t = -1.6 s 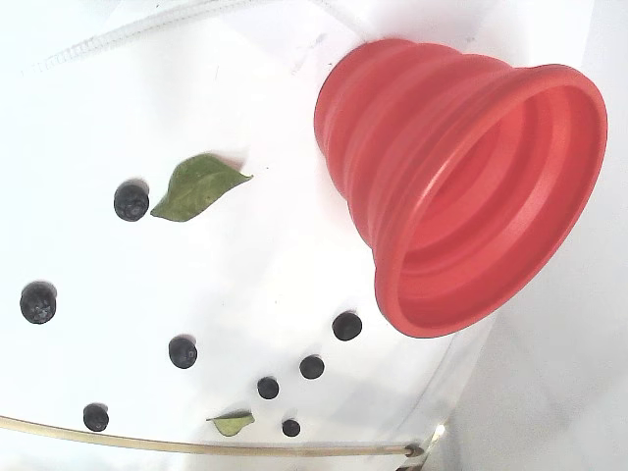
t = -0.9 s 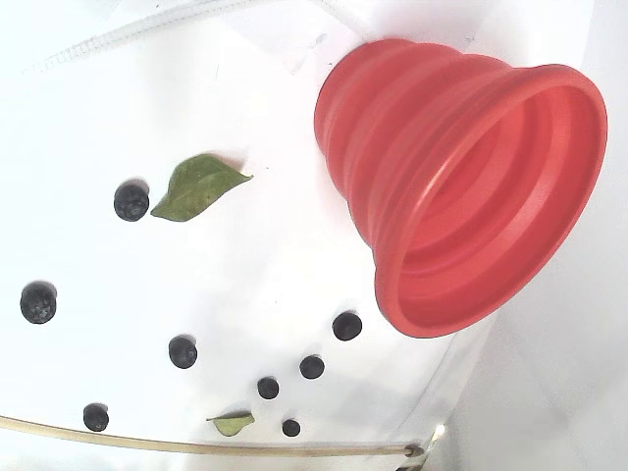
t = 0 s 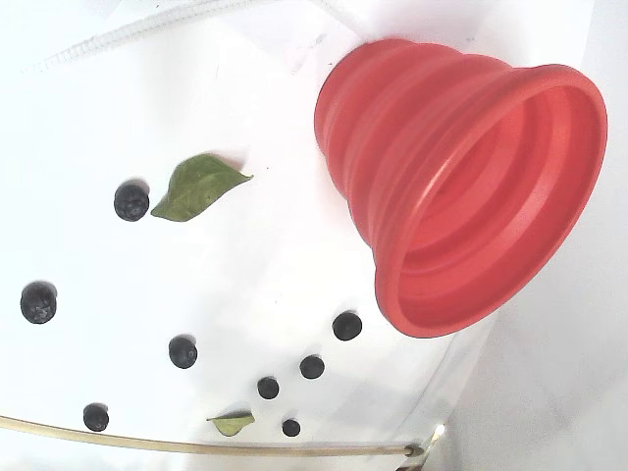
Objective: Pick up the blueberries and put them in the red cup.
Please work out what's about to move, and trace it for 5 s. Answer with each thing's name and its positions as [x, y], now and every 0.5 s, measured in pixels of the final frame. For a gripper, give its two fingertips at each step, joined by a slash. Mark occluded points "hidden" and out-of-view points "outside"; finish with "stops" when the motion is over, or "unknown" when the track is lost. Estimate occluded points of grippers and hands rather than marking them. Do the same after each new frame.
black gripper with pink fingertips: outside outside outside outside outside outside outside [533, 456]/[528, 469] [501, 429]/[497, 451] [462, 395]/[458, 427] [433, 365]/[427, 402]

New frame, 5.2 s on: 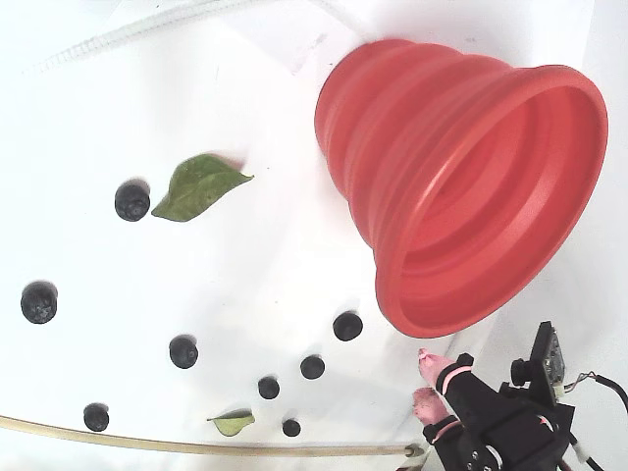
black gripper with pink fingertips: [422, 353]/[416, 392] [410, 325]/[407, 361] [398, 300]/[398, 338] [391, 289]/[392, 323] [390, 283]/[391, 315] [388, 277]/[389, 308] [385, 274]/[386, 303] [389, 275]/[389, 303] [406, 291]/[407, 322] [426, 308]/[428, 341] [459, 321]/[458, 358]

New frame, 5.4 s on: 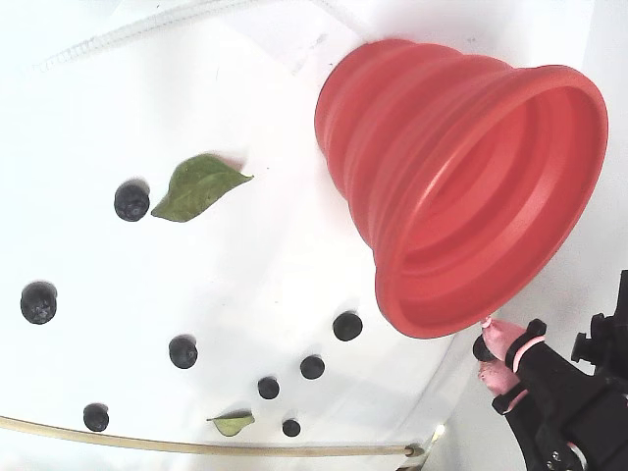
blueberry: [488, 348] [535, 327] hidden hidden hidden hidden hidden hidden hidden hidden hidden
black gripper with pink fingertips: [486, 322]/[483, 363] [535, 299]/[528, 344] [533, 285]/[526, 330] [517, 273]/[512, 316] [509, 272]/[506, 311] [518, 310]/[518, 343] [491, 343]/[495, 374] [430, 361]/[441, 392] [380, 364]/[398, 394] [360, 344]/[381, 377] [334, 334]/[357, 370]

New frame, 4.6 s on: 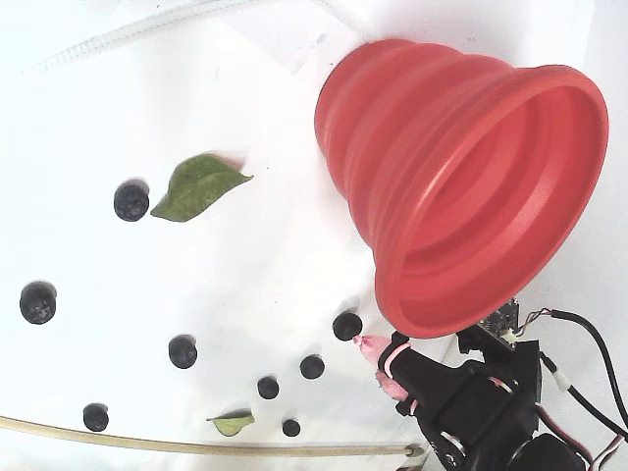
blueberry: [347, 326] [347, 326] [347, 326] [347, 327] [347, 328] [348, 328] [352, 329] [369, 336] [393, 346] [423, 357] [445, 368]
red collapsible cup: [458, 177] [458, 177] [458, 177] [458, 177] [458, 177] [458, 177] [458, 177] [458, 177] [458, 175] [465, 166] [465, 166]
black gripper with pink fingertips: [357, 339]/[378, 373] [328, 333]/[352, 369] [330, 319]/[354, 356] [328, 311]/[352, 348] [322, 311]/[346, 345] [323, 311]/[344, 343] [328, 314]/[348, 345] [346, 321]/[365, 352] [373, 331]/[390, 362] [404, 341]/[420, 372] [427, 353]/[440, 383]

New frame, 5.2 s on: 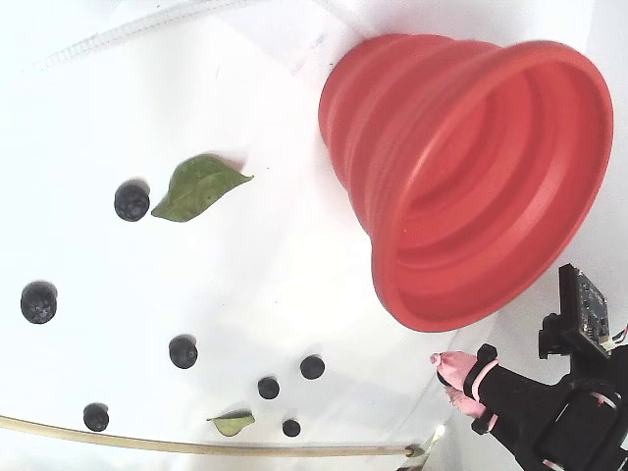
blueberry: [452, 373] [476, 371] [527, 360] [542, 324] [548, 292] hidden hidden hidden hidden hidden hidden
black gripper with pink fingertips: [435, 358]/[447, 388] [460, 355]/[470, 386] [515, 345]/[519, 376] [534, 306]/[532, 339] [542, 268]/[535, 306] [529, 270]/[524, 309] [503, 328]/[507, 361] [523, 359]/[525, 390] [464, 391]/[474, 420] [413, 398]/[428, 429] [368, 403]/[389, 435]

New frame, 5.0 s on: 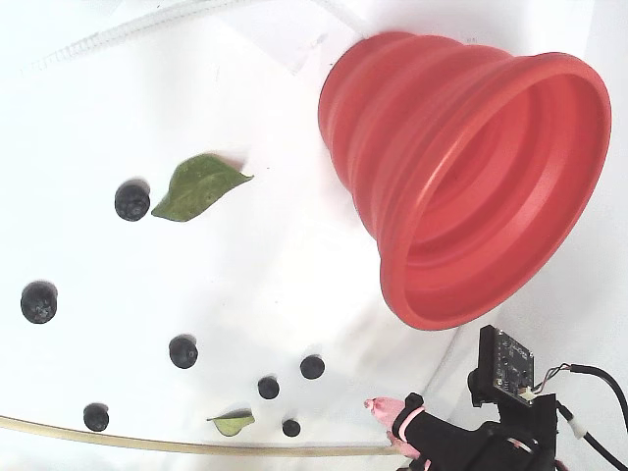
black gripper with pink fingertips: [368, 403]/[389, 435] [334, 399]/[356, 430] [307, 392]/[330, 424] [305, 374]/[328, 407] [304, 356]/[326, 391] [295, 351]/[320, 387] [289, 350]/[315, 387] [289, 352]/[314, 387] [289, 354]/[312, 387] [294, 351]/[317, 383] [296, 349]/[319, 382]

